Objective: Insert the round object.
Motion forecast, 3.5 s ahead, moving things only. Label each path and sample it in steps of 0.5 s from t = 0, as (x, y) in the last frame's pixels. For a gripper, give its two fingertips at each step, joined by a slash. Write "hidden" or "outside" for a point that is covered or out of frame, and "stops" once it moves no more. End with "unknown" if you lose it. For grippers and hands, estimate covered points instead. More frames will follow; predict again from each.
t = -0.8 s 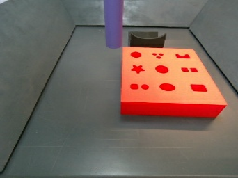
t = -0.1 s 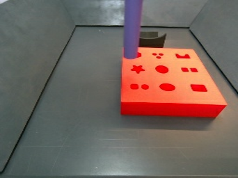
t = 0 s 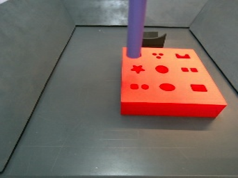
purple cylinder peg: (136, 23) (151, 22) (164, 23) (172, 33) (170, 37) (166, 39) (168, 41) (165, 46)
gripper: outside outside outside (183, 15)/(166, 16) (183, 21)/(166, 23) (177, 22)/(160, 24) (179, 24)/(162, 26) (176, 32)/(160, 33)

